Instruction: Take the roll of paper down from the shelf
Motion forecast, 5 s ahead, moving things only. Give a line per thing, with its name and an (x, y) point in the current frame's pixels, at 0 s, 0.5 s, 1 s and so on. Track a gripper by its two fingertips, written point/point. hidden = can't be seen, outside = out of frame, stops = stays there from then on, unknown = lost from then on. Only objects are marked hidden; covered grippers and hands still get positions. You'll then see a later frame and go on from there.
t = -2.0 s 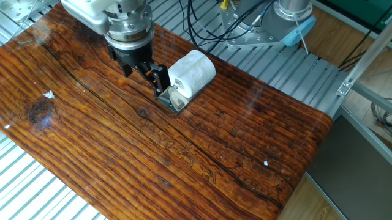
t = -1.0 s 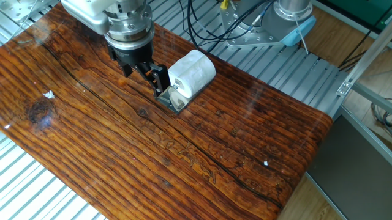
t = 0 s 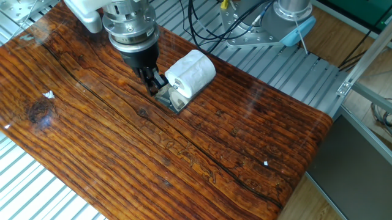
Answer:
gripper: (154, 92)/(154, 92) (158, 92)/(158, 92) (159, 95)/(159, 94) (159, 96)/(158, 95) (160, 91)/(159, 91) (161, 89)/(161, 89) (166, 85)/(165, 84) (171, 78)/(171, 77) (173, 74)/(172, 74) stops

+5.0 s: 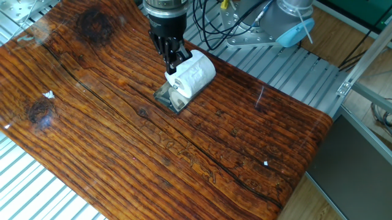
gripper: (173, 71)/(172, 71) (172, 72)/(171, 72) (172, 69)/(172, 69) (173, 67)/(172, 67) (174, 68)/(171, 66) (184, 63)/(176, 57) (186, 55)/(181, 51) (182, 51)/(182, 51) (182, 49)/(182, 49) (184, 45)/(184, 44) (187, 41)/(186, 41)

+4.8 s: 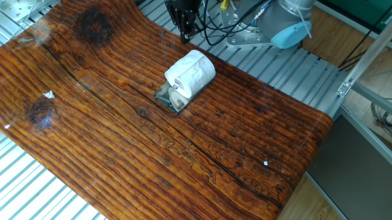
gripper: (186, 42)/(186, 42) (192, 44)/(183, 36) (201, 46)/(181, 34) (207, 50)/(184, 39) (206, 55)/(183, 45) (200, 63)/(179, 53) (199, 70)/(179, 58) (198, 75)/(178, 63) (195, 77)/(176, 65) (196, 80)/(178, 68) (195, 80)/(179, 71)

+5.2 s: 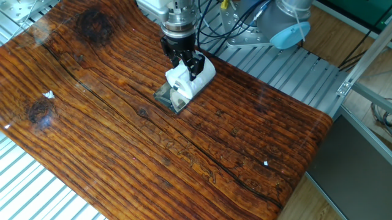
white paper roll: (190, 75) (189, 75) (186, 77) (182, 82) (176, 89) (172, 94) (170, 96) (168, 98) (167, 99) (166, 105) (165, 113)
gripper: (193, 79)/(179, 70) (184, 77)/(181, 75) (180, 76)/(180, 76) (176, 80)/(175, 80) (171, 87)/(171, 87) (166, 93)/(166, 92) (163, 97)/(163, 97) (160, 99)/(160, 99) (160, 98)/(160, 98) (160, 101)/(160, 101) (160, 107)/(160, 107)

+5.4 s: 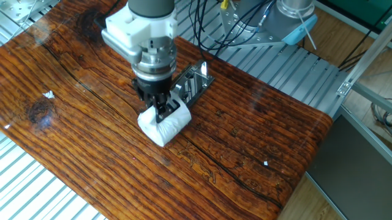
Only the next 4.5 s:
white paper roll: (164, 119) (164, 128) (164, 140) stops
gripper: (158, 117)/(158, 116) (158, 129)/(158, 129) (158, 140)/(158, 140) (159, 142)/(156, 139) (167, 141)/(152, 131) (171, 137)/(152, 127) (171, 129)/(154, 119) (167, 117)/(159, 112) (159, 106)/(159, 106) (152, 98)/(152, 98)

